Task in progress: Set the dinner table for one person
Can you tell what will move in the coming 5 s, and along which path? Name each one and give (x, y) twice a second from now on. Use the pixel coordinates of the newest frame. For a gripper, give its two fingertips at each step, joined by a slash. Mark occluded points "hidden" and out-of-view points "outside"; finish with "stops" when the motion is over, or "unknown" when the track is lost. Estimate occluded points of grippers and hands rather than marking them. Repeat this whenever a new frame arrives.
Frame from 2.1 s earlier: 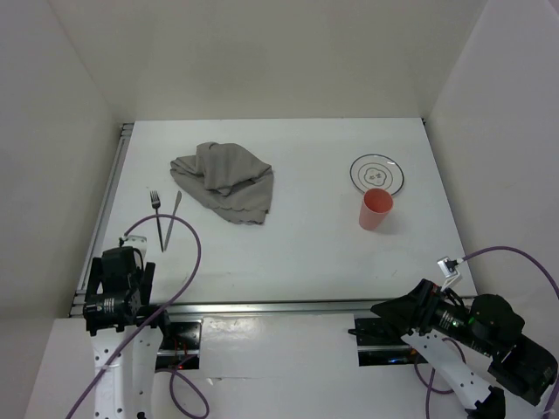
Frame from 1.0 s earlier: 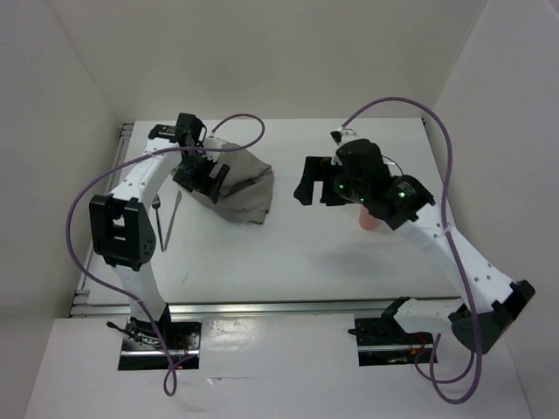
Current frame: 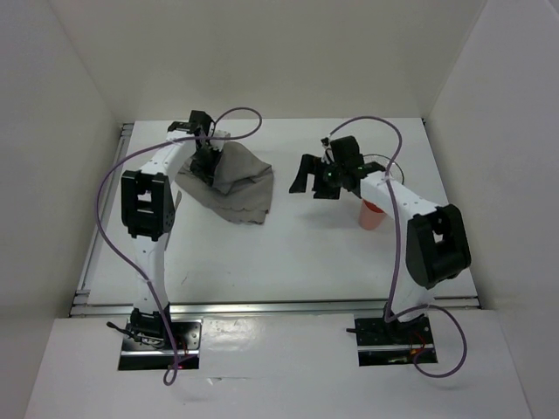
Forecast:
grey cloth placemat: (225, 182) (224, 179) (228, 163) (241, 160) (261, 176) (266, 218) (266, 218) (266, 218) (266, 216) (266, 214) (264, 200)
robot's left gripper: (212, 184)/(212, 184) (214, 157)/(214, 157) (208, 148)/(208, 148) (185, 86)/(185, 86) (194, 159)/(203, 164) (190, 211)/(208, 224) (219, 213)/(226, 241) (220, 219)/(225, 245) (217, 217)/(220, 235) (216, 226)/(216, 226) (207, 188)/(207, 188)
robot's right gripper: (291, 190)/(313, 195) (253, 206)/(273, 209) (263, 202)/(263, 202) (314, 86)/(314, 86) (324, 157)/(324, 157) (320, 190)/(320, 190) (318, 191)/(318, 191) (318, 191)/(318, 191) (319, 190)/(319, 190) (319, 190)/(319, 190) (320, 179)/(320, 179)

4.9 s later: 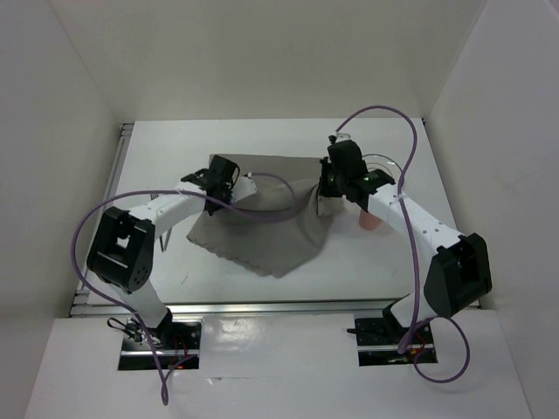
grey cloth placemat: (264, 212) (265, 151) (266, 144) (254, 206) (253, 209) (257, 212) (266, 216) (271, 218) stops
robot's left gripper: (210, 203)/(210, 203) (190, 106)/(190, 106) (187, 145)/(187, 145) (180, 238)/(180, 238) (178, 245)/(187, 263) (175, 229)/(190, 249) (183, 217)/(203, 232) (186, 225)/(206, 238) (181, 212)/(203, 220) (192, 202)/(212, 207) (187, 207)/(207, 213)
robot's right gripper: (320, 187)/(320, 187) (321, 92)/(321, 92) (316, 123)/(316, 123) (289, 243)/(311, 235) (309, 253)/(335, 263) (317, 252)/(322, 255) (336, 256)/(339, 259) (330, 241)/(348, 250) (298, 174)/(320, 177) (381, 143)/(391, 150) (393, 182)/(400, 191)

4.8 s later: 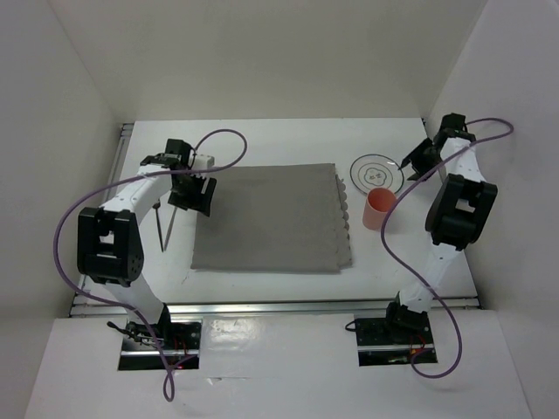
white patterned plate: (376, 175) (376, 175) (353, 159) (330, 143) (295, 153) (261, 208) (267, 221) stops
pink plastic cup: (379, 209) (379, 209) (379, 209) (379, 209) (379, 209) (379, 209) (379, 209) (379, 209) (379, 209) (378, 211) (347, 184)
robot's left gripper: (189, 209)/(209, 214) (185, 208)/(206, 213) (180, 212)/(201, 217) (177, 213)/(199, 218) (164, 207)/(187, 211) (152, 208)/(176, 210) stops
robot's right gripper: (399, 168)/(407, 178) (387, 192)/(394, 202) (387, 184)/(387, 184) (384, 157)/(384, 157) (320, 145)/(320, 145) (291, 212)/(291, 212) (288, 218)/(298, 224) (309, 145)/(332, 150) (393, 204)/(410, 214) (392, 214)/(396, 216) (379, 175)/(379, 175)

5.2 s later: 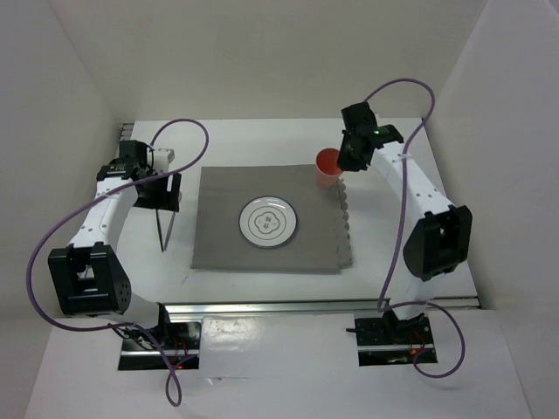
pink plastic cup: (329, 168) (317, 173) (310, 169) (310, 169) (310, 169) (310, 169) (310, 169) (310, 169) hidden (310, 169) (310, 169)
metal knife: (172, 221) (172, 221) (172, 221) (172, 221) (172, 221) (179, 216) (187, 199) (194, 161) (207, 141) stops
metal fork: (158, 220) (158, 220) (158, 220) (158, 220) (158, 220) (148, 220) (143, 214) stops
robot's left gripper: (154, 207)/(178, 209) (153, 208)/(177, 210) (152, 208)/(177, 210) (159, 212)/(178, 216) (165, 226)/(176, 230) (173, 229)/(173, 229) (184, 217)/(184, 217) (186, 140)/(186, 140) (213, 156)/(213, 156) (215, 157)/(215, 157) (217, 160)/(217, 160)
robot's right gripper: (345, 168)/(345, 168) (330, 171)/(330, 171) (316, 163)/(330, 166) (310, 141)/(332, 145) (319, 141)/(343, 145) (320, 150)/(344, 154) (314, 158)/(338, 162) (261, 186)/(276, 177) (218, 182)/(228, 169) (211, 176)/(217, 168) (212, 176)/(212, 176)

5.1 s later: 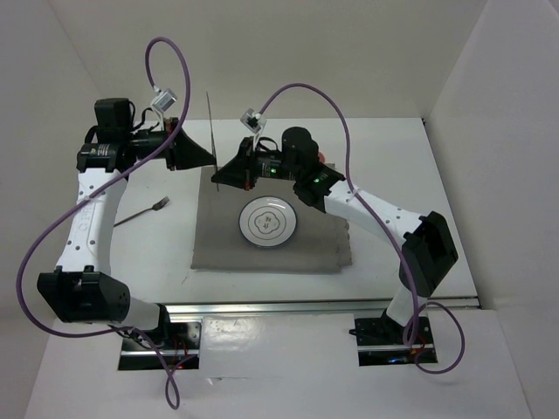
metal knife: (212, 141) (230, 153) (275, 198) (306, 230) hidden (309, 226) stops
metal fork: (141, 212) (141, 212) (141, 212) (141, 212) (141, 212) (141, 212) (141, 212) (141, 212) (141, 212) (141, 212) (149, 202)
robot's left gripper: (217, 160)/(217, 160) (213, 159)/(218, 166) (178, 156)/(193, 159) (170, 171)/(187, 173) (169, 176)/(185, 179) (168, 176)/(184, 180) (146, 204)/(156, 213) (128, 196)/(135, 209) (129, 208)/(134, 218) (135, 222)/(135, 222) (153, 218)/(153, 218)
robot's right gripper: (212, 176)/(212, 176) (224, 177)/(224, 176) (284, 233)/(284, 233) (311, 252)/(311, 252) (311, 249)/(312, 249) (304, 245)/(315, 246) (299, 230)/(315, 232) (297, 221)/(314, 221) (287, 208)/(305, 208) (290, 207)/(308, 207) (295, 203)/(313, 203)

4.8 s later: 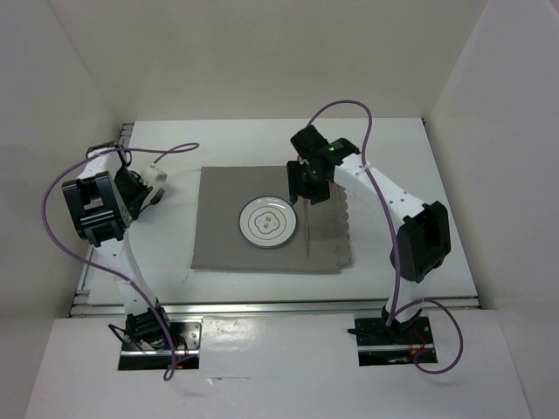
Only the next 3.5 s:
metal fork: (141, 210) (157, 192) (210, 200) (221, 220) stops
robot's left gripper: (137, 218)/(137, 218) (159, 197)/(159, 197) (213, 204)/(213, 204) (223, 228)/(223, 228) (221, 226)/(225, 225) (210, 220)/(236, 217) (105, 171)/(137, 164) (110, 222)/(141, 216)
robot's right gripper: (292, 203)/(311, 202) (299, 205)/(318, 206) (307, 205)/(327, 207) (311, 207)/(332, 210) (313, 207)/(334, 211) (310, 204)/(338, 209) (374, 192)/(404, 206) (369, 209)/(399, 222)

